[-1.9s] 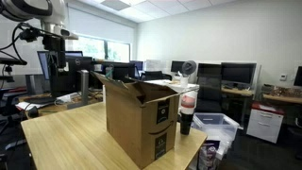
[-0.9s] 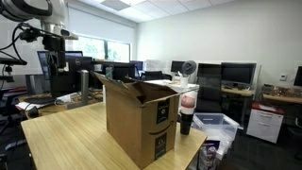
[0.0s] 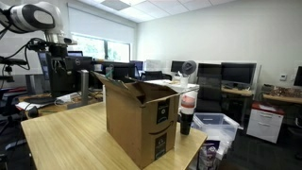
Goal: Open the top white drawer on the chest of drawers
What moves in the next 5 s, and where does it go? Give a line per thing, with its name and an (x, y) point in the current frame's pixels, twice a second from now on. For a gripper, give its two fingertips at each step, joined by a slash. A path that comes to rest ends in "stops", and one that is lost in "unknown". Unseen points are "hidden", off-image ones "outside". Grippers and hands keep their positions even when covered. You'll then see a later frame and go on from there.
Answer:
gripper: (69, 79)/(61, 78) (75, 78)/(67, 78) (82, 79)/(74, 79) (84, 80)/(76, 79) (85, 80)/(77, 79) (90, 83)/(82, 82) (97, 86)/(89, 85) (102, 87)/(95, 86) (107, 88)/(100, 87) (109, 90)/(103, 89) (110, 91)/(105, 91)

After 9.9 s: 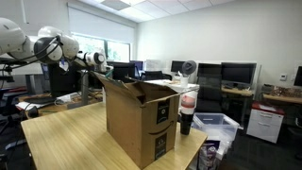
white top drawer: (115, 91) (115, 91) (114, 91) (113, 91) (112, 92) (108, 93) (103, 95) (98, 96) (96, 96) stops
small white chest of drawers: (117, 96) (116, 96) (116, 96) (115, 97) (114, 97) (111, 99) (107, 100) (104, 102) stops
gripper: (107, 92)/(106, 91) (107, 92)/(106, 91) (106, 92)/(105, 92) (107, 92)/(106, 92) (105, 93)/(104, 93) (101, 95)/(100, 95) (88, 98)/(88, 98) (83, 99)/(82, 99) (80, 100)/(80, 99) (76, 102)/(76, 100) (76, 95)/(77, 93)

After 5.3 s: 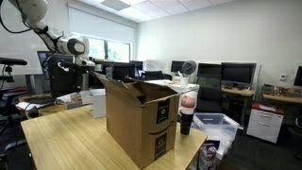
white top drawer: (94, 97) (94, 97) (94, 97) (94, 97) (95, 97) (100, 96) (101, 96) (100, 96) (99, 97) stops
small white chest of drawers: (102, 103) (102, 103) (102, 103) (102, 103) (103, 103) (108, 102) stops
gripper: (79, 91)/(79, 89) (83, 91)/(83, 89) (85, 93)/(85, 92) (87, 93)/(87, 93) (91, 95)/(91, 95) (96, 95)/(96, 95) (97, 94)/(97, 94) (94, 96)/(94, 96) (90, 98)/(90, 98) (88, 98)/(88, 98) (85, 98)/(85, 98)

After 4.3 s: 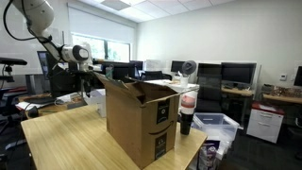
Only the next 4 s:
gripper: (88, 98)/(88, 98) (86, 98)/(86, 98) (85, 98)/(85, 98) (87, 94)/(87, 93) (89, 85)/(87, 84) (90, 82)/(83, 81) (91, 82)/(83, 81) (90, 79)/(81, 78) (82, 76)/(75, 76)

